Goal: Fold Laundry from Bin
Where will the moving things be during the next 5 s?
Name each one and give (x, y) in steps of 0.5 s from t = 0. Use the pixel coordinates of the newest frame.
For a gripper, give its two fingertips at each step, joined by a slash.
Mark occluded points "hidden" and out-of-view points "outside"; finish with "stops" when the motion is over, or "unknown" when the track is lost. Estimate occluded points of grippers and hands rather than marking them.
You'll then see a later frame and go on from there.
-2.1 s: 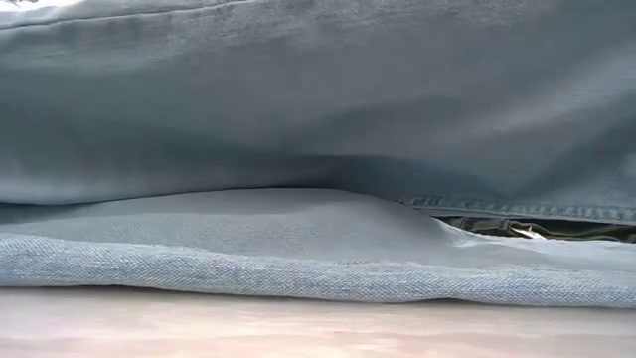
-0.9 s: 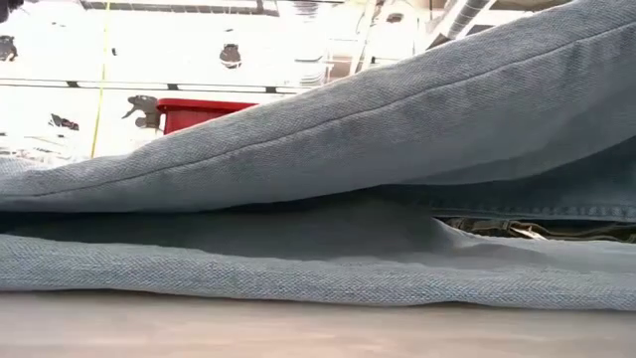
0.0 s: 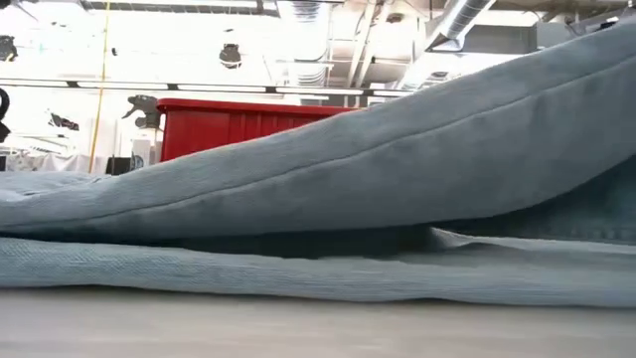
light blue jeans: (353, 204) (344, 220) (340, 226) (336, 232) (336, 232) (336, 232) (336, 233) (350, 223) (346, 226) (340, 231) (340, 230)
robot's left gripper: outside outside outside outside (243, 89)/(243, 89) (230, 103)/(230, 103) (237, 106)/(237, 106) (239, 108)/(239, 108) (238, 109)/(238, 109) (234, 122)/(234, 122) (222, 139)/(222, 139)
robot's right gripper: outside outside outside outside (600, 2)/(597, 25) outside outside (609, 154)/(608, 155) (568, 149)/(567, 150) outside/(600, 122) outside

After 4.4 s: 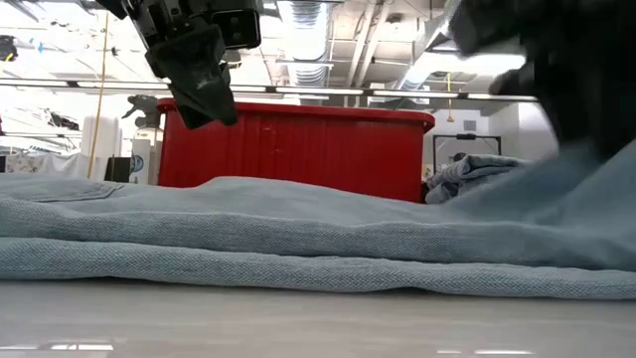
light blue jeans: (340, 231) (340, 230) (340, 230) (341, 229) (344, 227) (348, 225) (350, 224) (349, 224) (347, 224) (354, 216) (344, 211)
robot's left gripper: (233, 119)/(233, 119) (222, 139)/(222, 139) (224, 138)/(224, 138) (223, 139)/(223, 139) (224, 139)/(224, 139) (209, 148)/(209, 148) (199, 155)/(199, 155) (203, 156)/(203, 156) (203, 155)/(203, 155) (213, 149)/(213, 149) (221, 146)/(221, 146)
robot's right gripper: outside/(602, 170) outside outside outside outside outside outside outside outside (581, 48)/(580, 49) (437, 68)/(436, 67)

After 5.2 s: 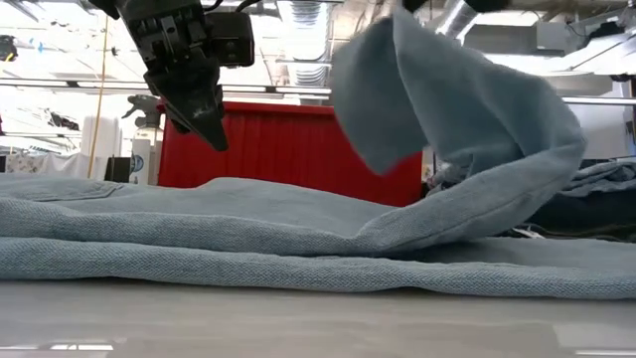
light blue jeans: (338, 210) (350, 202) (363, 195) (365, 195) (360, 199) (360, 199) (360, 199) (357, 198) (352, 194) (345, 194) (338, 201)
robot's left gripper: (225, 148)/(225, 148) (110, 160)/(110, 160) (140, 116)/(140, 116) (157, 123)/(157, 123) (150, 154)/(150, 154) (171, 137)/(171, 137) (206, 118)/(206, 118) (256, 138)/(256, 138) (289, 204)/(289, 204) (275, 221)/(275, 221) (300, 77)/(300, 77)
robot's right gripper: (399, 20)/(398, 19) (364, 27)/(360, 26) outside outside outside/(532, 15) (541, 124)/(536, 144) (541, 187)/(522, 198) (536, 189)/(535, 190) (510, 162)/(510, 163) (494, 126)/(493, 126) (479, 129)/(479, 130)

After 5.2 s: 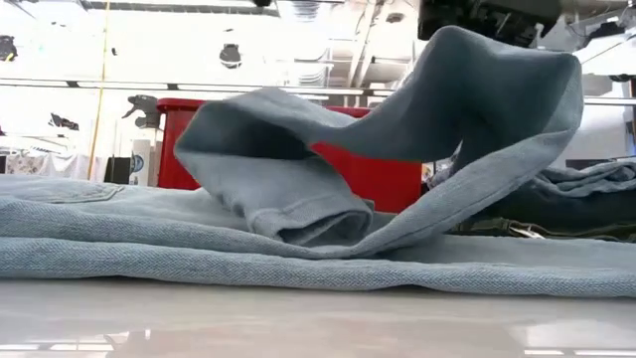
light blue jeans: (336, 206) (336, 207) (337, 212) (338, 219) (337, 223) (334, 229) (333, 232) (333, 231) (333, 231) (333, 230) (331, 226)
robot's left gripper: outside outside (450, 111)/(450, 111) (468, 153)/(468, 153) (474, 186)/(474, 186) (429, 241)/(429, 241) (418, 249)/(418, 249) stops
robot's right gripper: (460, 127)/(460, 127) (450, 126)/(450, 127) (452, 123)/(452, 124) (443, 123)/(442, 123) (428, 113)/(427, 114) (484, 141)/(468, 147) (515, 185)/(502, 190) (517, 183)/(506, 193) (498, 216)/(493, 218) (469, 206)/(466, 208) (448, 182)/(447, 182)

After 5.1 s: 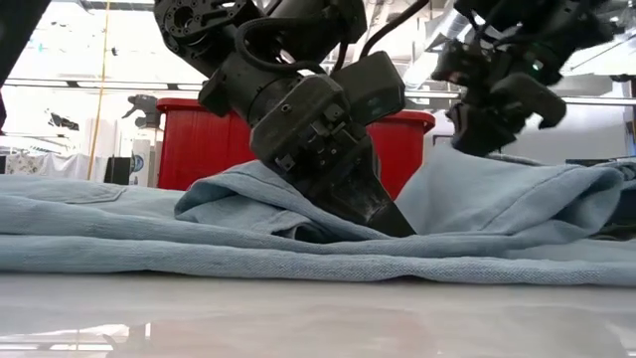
light blue jeans: (330, 225) (324, 227) (320, 229) (320, 229) (320, 229) (320, 229) (320, 229) (322, 224) (328, 216) (332, 212) (338, 207)
robot's left gripper: (413, 251)/(413, 251) (405, 258)/(405, 258) (427, 166)/(427, 166) outside outside (211, 69)/(186, 60) (221, 172)/(202, 183) (256, 152)/(253, 153) (328, 66)/(328, 66) (334, 65)/(334, 65) (325, 58)/(324, 55)
robot's right gripper: (443, 174)/(442, 174) (461, 154)/(456, 152) (461, 87)/(455, 106) (386, 7)/(386, 44) (302, 27)/(309, 57) (519, 70)/(487, 91) (600, 122)/(548, 131) (540, 110)/(510, 121) (383, 64)/(394, 84) (352, 84)/(371, 97) (384, 97)/(385, 98)

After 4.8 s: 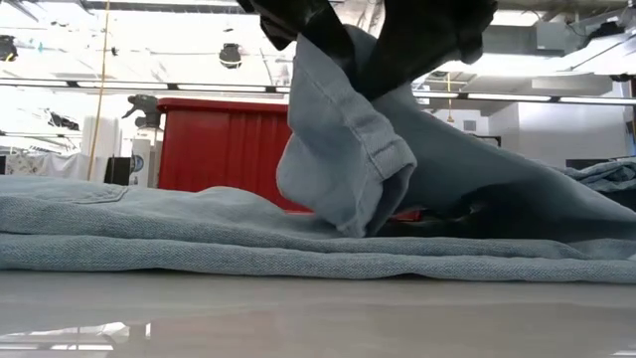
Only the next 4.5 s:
light blue jeans: (335, 210) (343, 204) (346, 202) (349, 200) (352, 199) (355, 197) (356, 196) (356, 197) (353, 195) (349, 193)
robot's left gripper: (349, 46)/(349, 46) (301, 43)/(300, 32) (328, 63)/(336, 56) (334, 106)/(343, 69) (334, 121)/(346, 92) (358, 143)/(367, 109) (396, 118)/(396, 73) (394, 130)/(397, 96) (382, 71)/(381, 68) outside
robot's right gripper: (362, 93)/(363, 94) (404, 60)/(405, 61) outside outside outside outside outside outside outside outside

